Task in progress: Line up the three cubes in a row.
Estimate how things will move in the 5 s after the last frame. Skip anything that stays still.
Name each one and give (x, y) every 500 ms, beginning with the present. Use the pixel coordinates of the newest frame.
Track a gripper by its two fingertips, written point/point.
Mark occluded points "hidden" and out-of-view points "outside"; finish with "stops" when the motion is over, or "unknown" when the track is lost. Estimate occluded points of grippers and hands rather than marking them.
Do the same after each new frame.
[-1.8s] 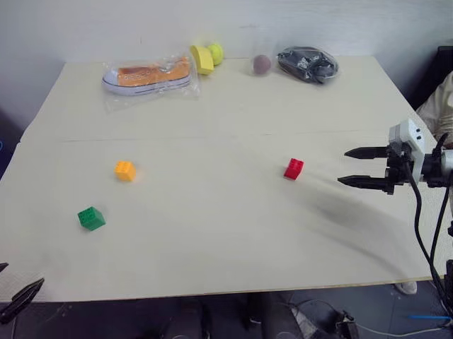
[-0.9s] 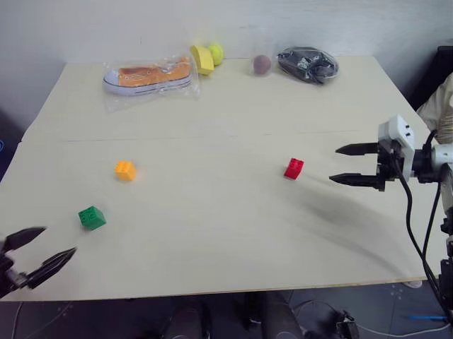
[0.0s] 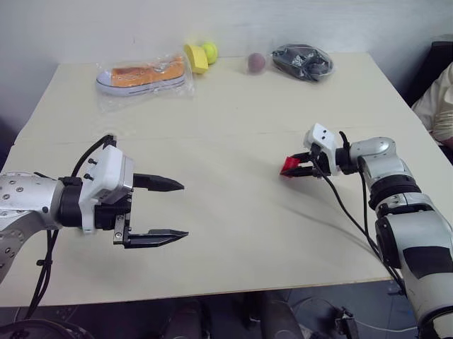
red cube: (290, 167) (279, 210) (276, 233) (276, 238) (278, 238) stops
green cube: hidden hidden hidden (94, 216) (94, 216) (95, 215) (143, 223) (197, 236) (216, 243) stops
orange cube: hidden (125, 169) (125, 170) (127, 169) (127, 169) (128, 169) (130, 168) stops
left gripper: (185, 188)/(189, 233) (197, 206)/(196, 251) (203, 211)/(199, 259) (134, 204)/(143, 240) (92, 196)/(103, 225) (92, 202)/(101, 223) (143, 215)/(148, 233) (199, 228)/(200, 245) (218, 236)/(219, 252) (198, 224)/(203, 254) (203, 223)/(205, 257)
right gripper: (289, 157)/(280, 174) (273, 201)/(275, 219) (267, 224)/(271, 243) (267, 204)/(275, 236) (269, 192)/(282, 232) (273, 191)/(285, 233) (287, 201)/(298, 243) (297, 213)/(309, 255) (299, 216)/(310, 259) (298, 210)/(308, 252) (298, 210)/(307, 251)

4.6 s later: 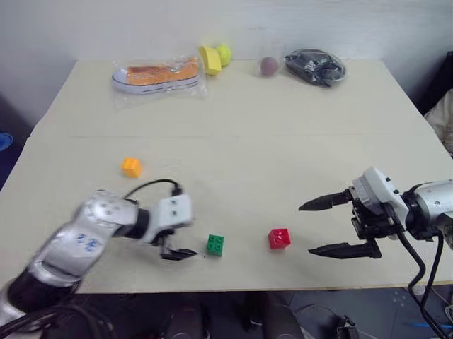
green cube: (215, 245) (216, 245) (218, 245) (218, 246) (221, 243) (223, 238) stops
orange cube: (131, 167) (133, 167) (135, 166) (136, 166) (136, 166) (135, 166) (134, 167) (138, 165) (134, 166) (134, 165) (156, 196)
left gripper: (193, 221)/(198, 254) (205, 224)/(207, 258) (218, 226)/(215, 263) (225, 233)/(221, 260) (229, 233)/(226, 253) (223, 226)/(222, 254) (169, 202)/(178, 232) (104, 176)/(133, 184) (124, 164)/(148, 164) (127, 164)/(147, 165) (152, 189)/(171, 204)
right gripper: (298, 209)/(308, 251) (297, 210)/(307, 251) (297, 210)/(306, 252) (296, 210)/(305, 251) (295, 209)/(304, 251) (294, 207)/(303, 249) (290, 195)/(298, 236) (276, 175)/(278, 214) (274, 172)/(276, 209) (273, 170)/(275, 208) (279, 177)/(282, 216)

